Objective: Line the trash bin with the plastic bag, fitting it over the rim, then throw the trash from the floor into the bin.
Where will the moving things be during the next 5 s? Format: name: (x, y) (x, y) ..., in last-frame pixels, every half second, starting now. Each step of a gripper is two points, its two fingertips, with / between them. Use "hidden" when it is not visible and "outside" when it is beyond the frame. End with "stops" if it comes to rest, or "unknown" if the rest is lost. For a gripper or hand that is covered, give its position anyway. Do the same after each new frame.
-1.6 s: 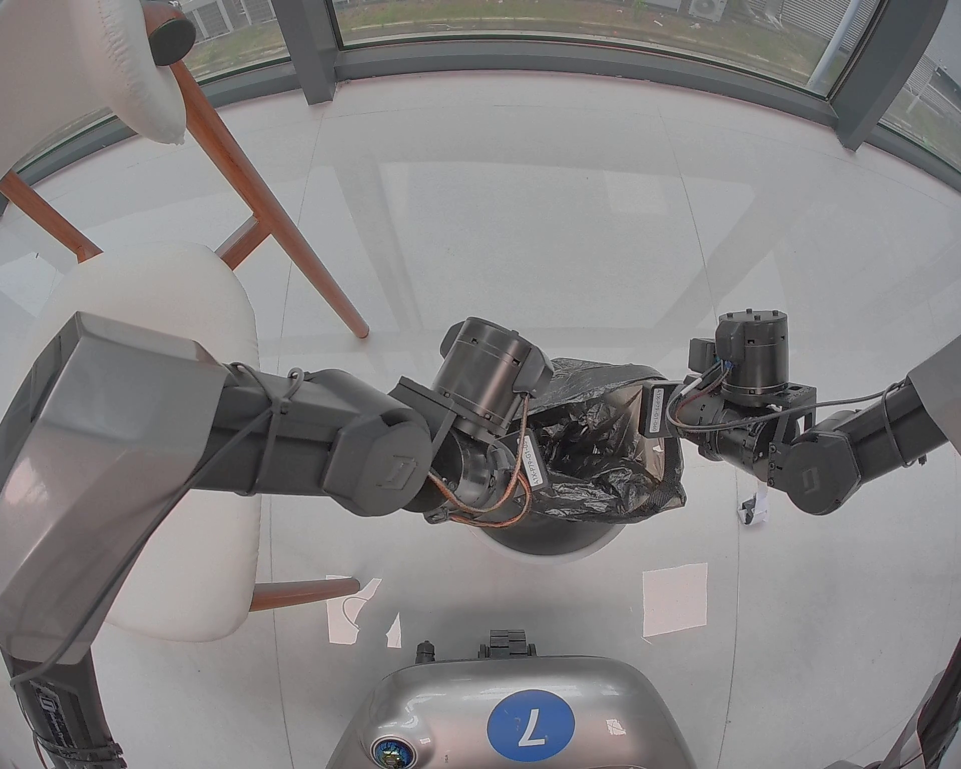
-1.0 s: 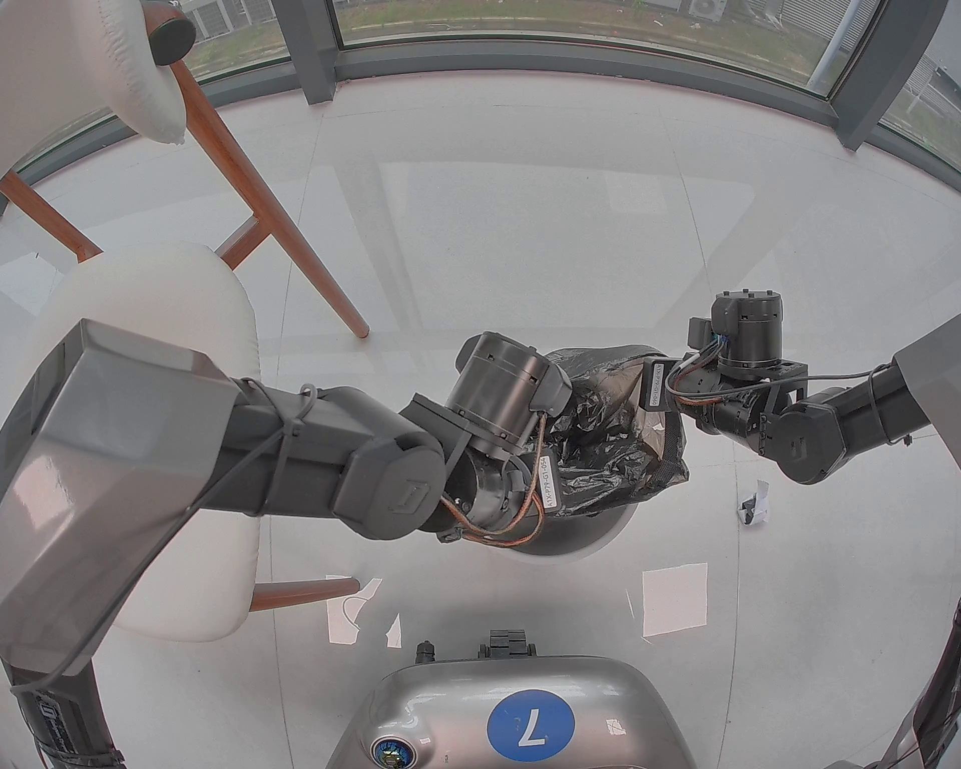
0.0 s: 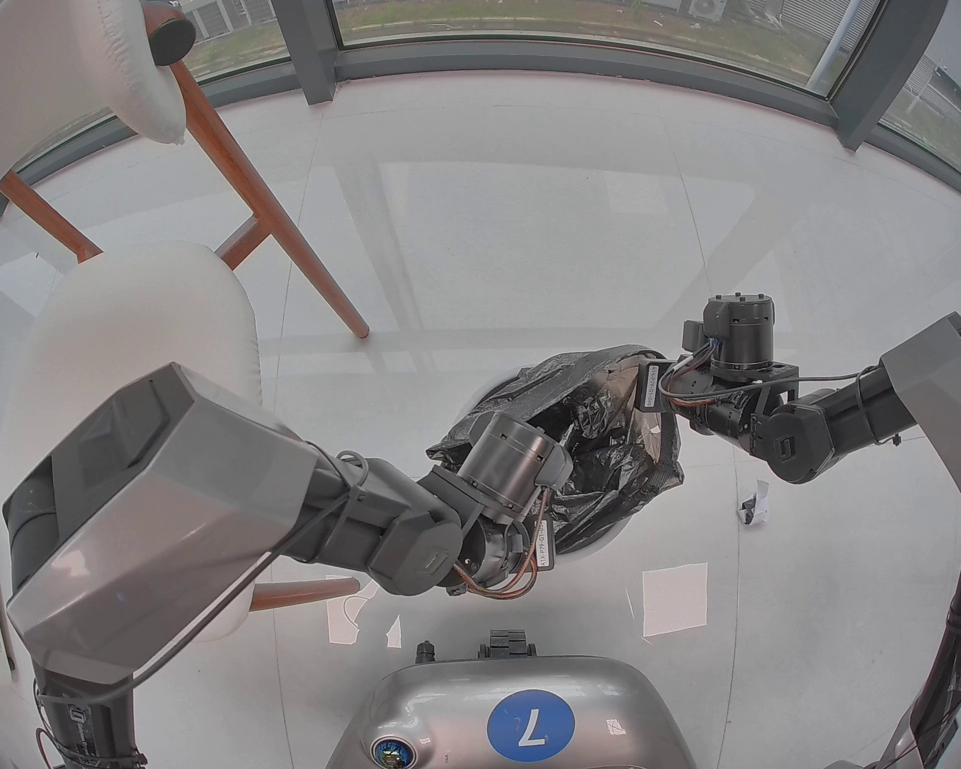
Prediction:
robot's left gripper: (513, 549)/(517, 548) (517, 551)/(520, 551) (527, 519)/(531, 519) (513, 537)/(517, 537) (496, 560)/(500, 560) (495, 569)/(499, 569) (487, 573)/(499, 573) (449, 566)/(533, 564) (439, 524)/(525, 512) stops
robot's right gripper: (643, 367)/(646, 367) (648, 365)/(651, 365) (652, 368)/(655, 368) (645, 362)/(647, 362) (624, 364)/(627, 364) (626, 366)/(629, 366) (624, 366)/(627, 366) (617, 372)/(620, 372) (615, 375)/(618, 375) (618, 368)/(621, 368) (580, 363)/(649, 365)

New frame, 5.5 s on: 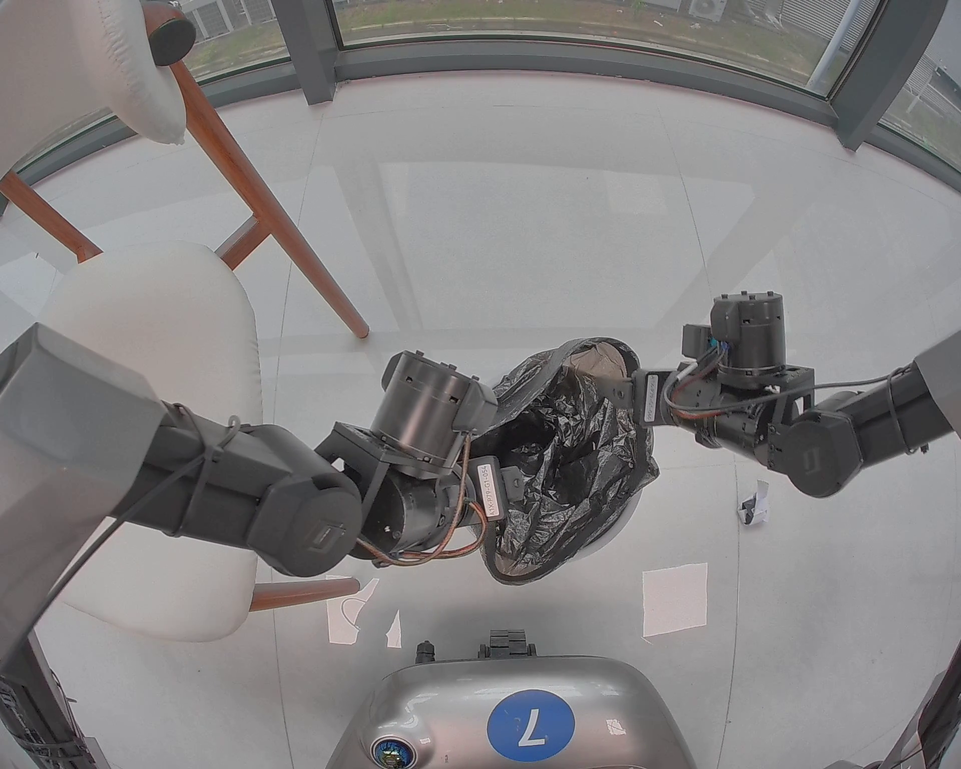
robot's left gripper: (426, 503)/(517, 486) (407, 478)/(499, 451) (411, 467)/(503, 471) (417, 444)/(503, 457) (421, 422)/(503, 430) (413, 403)/(494, 407) (413, 367)/(496, 367) (395, 385)/(474, 385) (398, 379)/(477, 374) (380, 399)/(467, 393) (376, 494)/(469, 498)
robot's right gripper: (600, 379)/(673, 378) (625, 415)/(698, 414) (626, 405)/(700, 405) (626, 390)/(701, 392) (623, 386)/(698, 389) (620, 391)/(696, 392) (617, 396)/(693, 396) (621, 400)/(697, 400) (623, 408)/(699, 407) (640, 453)/(716, 448) (611, 503)/(691, 487)

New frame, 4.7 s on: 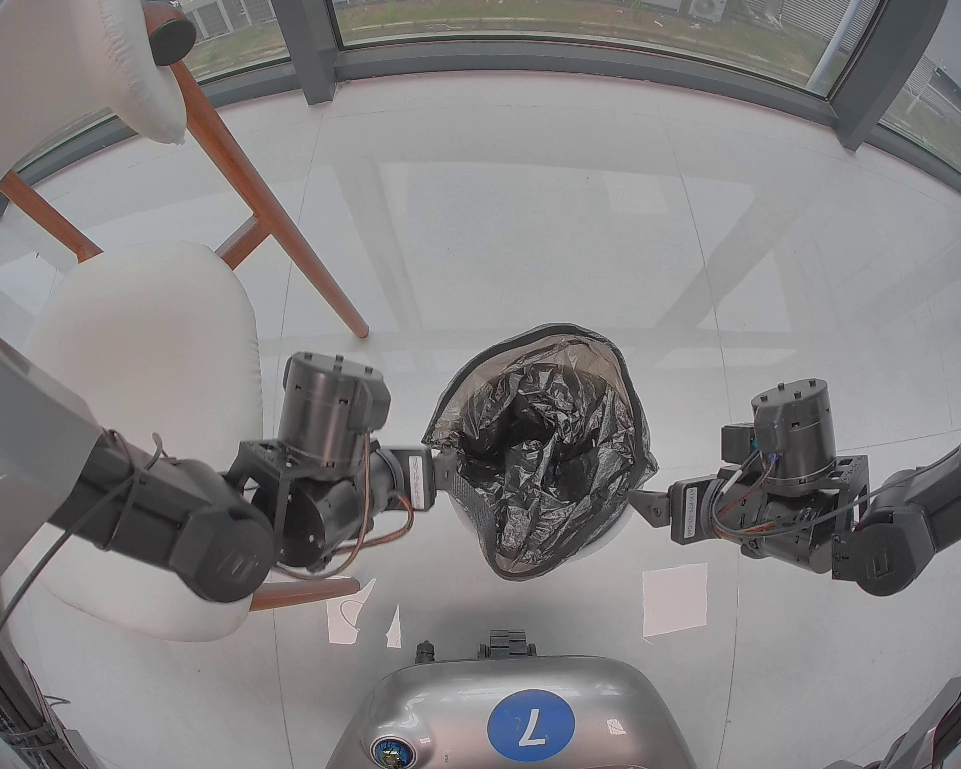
robot's left gripper: (361, 456)/(451, 457) (394, 507)/(485, 507) (423, 565)/(512, 531) (428, 536)/(505, 494) (455, 501)/(464, 495) (450, 519)/(453, 518) (437, 532)/(440, 531) (439, 526)/(442, 524) (401, 531)/(476, 492) (364, 481)/(441, 432) (356, 475)/(433, 425)
robot's right gripper: (634, 490)/(711, 478) (602, 491)/(683, 477) (603, 509)/(684, 512) (600, 506)/(682, 509) (597, 506)/(679, 509) (600, 508)/(682, 511) (602, 512)/(684, 514) (601, 512)/(683, 514) (597, 511)/(679, 515) (588, 497)/(667, 521) (576, 488)/(648, 525)

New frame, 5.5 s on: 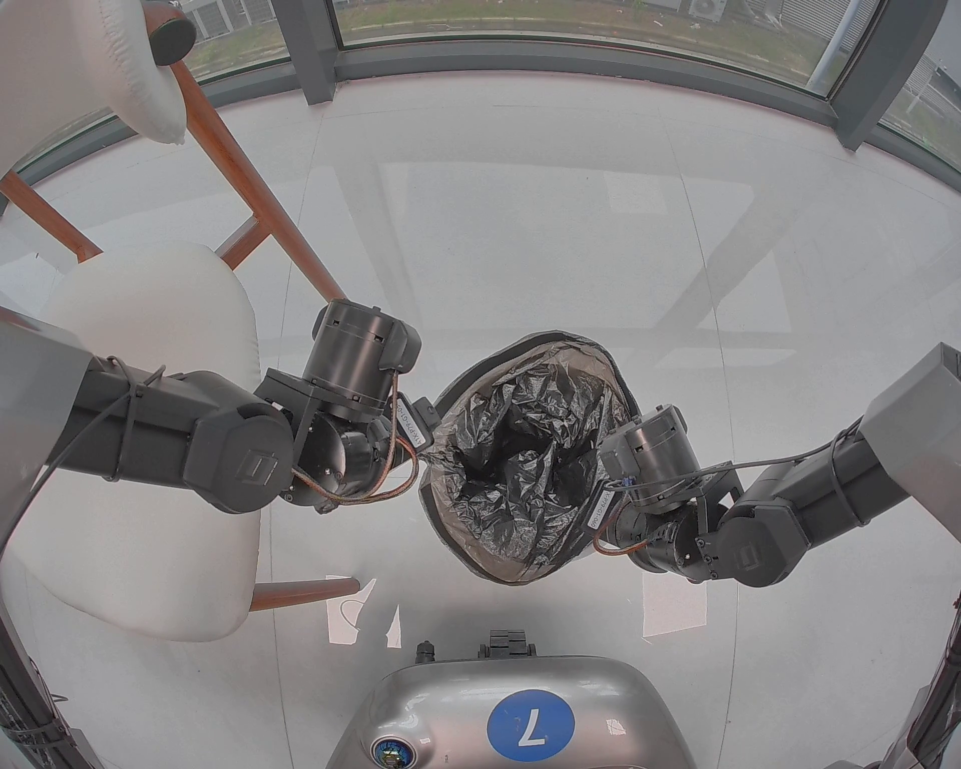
black plastic bag: (539, 458) (542, 461) (542, 461) (542, 461) (542, 461) (542, 461) (542, 461) (509, 460) (429, 460) (402, 468) (396, 463)
crumpled paper: hidden hidden hidden hidden hidden (754, 506) (754, 506) (736, 506) (692, 512) (676, 521) (673, 518)
white chair with wooden legs: (150, 338) (150, 338) (150, 338) (150, 338) (142, 346) (121, 367) (116, 374) (94, 376) (48, 380) (33, 388) (30, 384)
robot's left gripper: (355, 475)/(431, 425) (356, 474)/(432, 424) (357, 475)/(433, 424) (356, 476)/(432, 425) (320, 499)/(399, 447) (211, 518)/(279, 453) (201, 509)/(267, 443) (226, 531)/(295, 472) (229, 543)/(302, 490) (236, 476)/(291, 398) (205, 529)/(270, 481)
robot's right gripper: (605, 515)/(608, 516) (623, 533)/(626, 535) (632, 551)/(635, 552) (657, 527)/(660, 528) (781, 525)/(784, 527) (829, 574)/(831, 574) (834, 581)/(837, 581) (831, 614)/(834, 614) (809, 600)/(812, 600) (799, 613)/(801, 612) (795, 616)/(798, 616)

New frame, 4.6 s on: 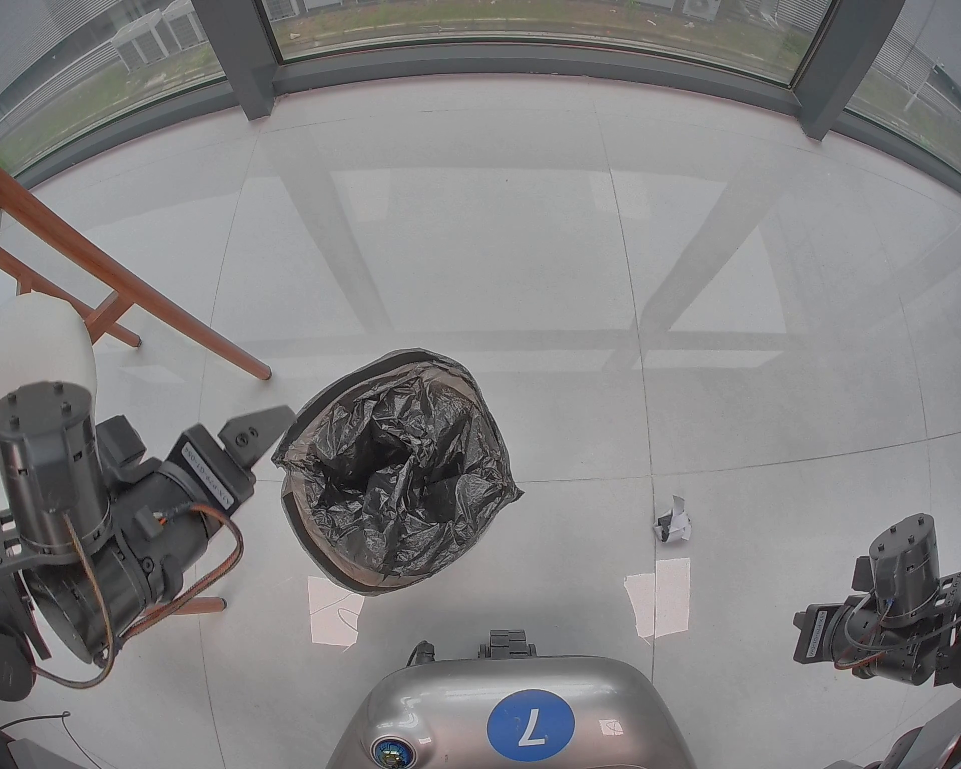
black plastic bag: (396, 470) (396, 461) (399, 409) (399, 390) (399, 390) (395, 380) (389, 367) (384, 354) (374, 331) (370, 323) (369, 321)
crumpled paper: (673, 523) (673, 517) (672, 478) (671, 466) (671, 466) (676, 455) (683, 441) (689, 428) (702, 405) (706, 397) (707, 395)
white chair with wooden legs: (30, 389) (30, 383) (38, 345) (42, 330) (42, 330) (34, 322) (24, 311) (14, 300) (5, 283) stops
robot's left gripper: (231, 488)/(290, 417) (202, 531)/(266, 484) (206, 512)/(275, 472) (206, 466)/(297, 457) (227, 520)/(321, 535) (217, 551)/(308, 581) (219, 542)/(313, 576) (225, 502)/(325, 532) (238, 479)/(341, 504) (259, 479)/(362, 509) (260, 466)/(363, 493)
robot's right gripper: (799, 615)/(802, 615) (794, 617)/(797, 617) (779, 617)/(814, 617) (752, 571)/(818, 579) (721, 510)/(784, 527) (722, 519)/(785, 533) (710, 500)/(774, 511) (697, 469)/(759, 480) (697, 410)/(756, 420) (694, 383)/(752, 395) (688, 391)/(745, 402)

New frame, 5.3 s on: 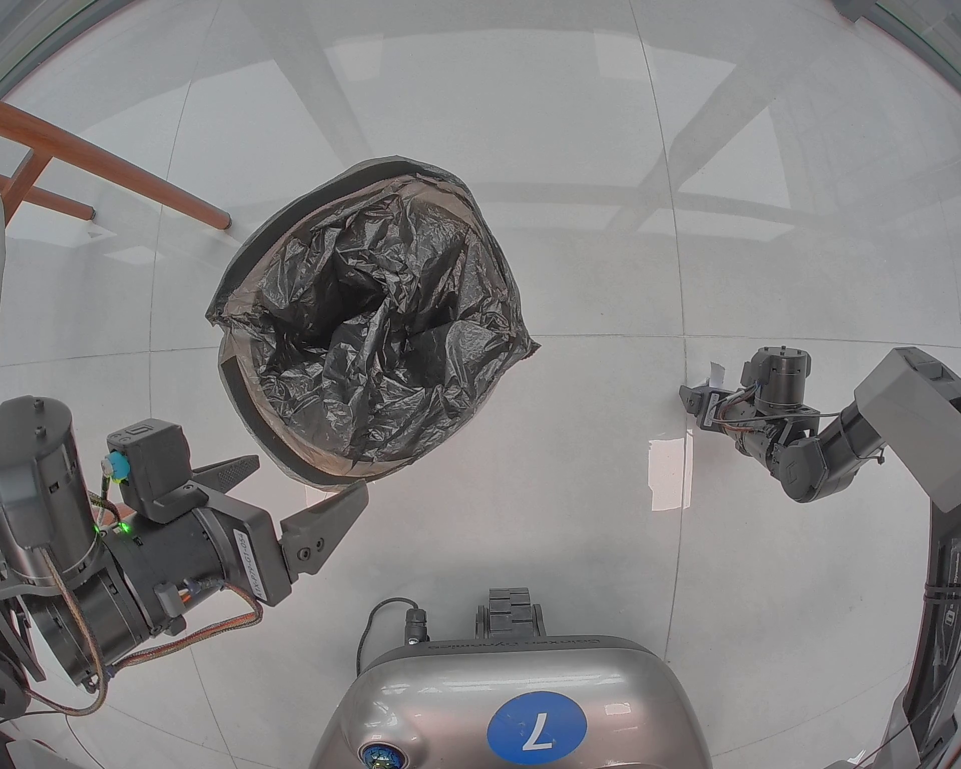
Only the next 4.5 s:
black plastic bag: (369, 321) (369, 321) (369, 321) (372, 331) (378, 354) (380, 371) stops
crumpled paper: (707, 395) (710, 402) (724, 404) (736, 385) (738, 337) (702, 337) (589, 357) (408, 314) (284, 370) (317, 374)
white chair with wooden legs: (2, 276) (2, 276) (2, 276) (2, 284) (2, 303) (2, 318) stops
robot's left gripper: (260, 467)/(364, 494) (260, 467)/(363, 494) (256, 466)/(359, 492) (235, 459)/(339, 486) (201, 446)/(301, 470) (145, 434)/(235, 466) (70, 492)/(143, 554) (40, 464)/(101, 519) (56, 452)/(120, 498) (104, 406)/(187, 435)
robot's right gripper: (683, 389)/(740, 401) (704, 391)/(711, 392) (717, 387)/(723, 388) (717, 392)/(724, 395) (731, 318)/(739, 322) (685, 323)/(695, 326) (548, 341)/(560, 343) (372, 300)/(386, 302) (254, 352)/(372, 365) (284, 354)/(409, 369)

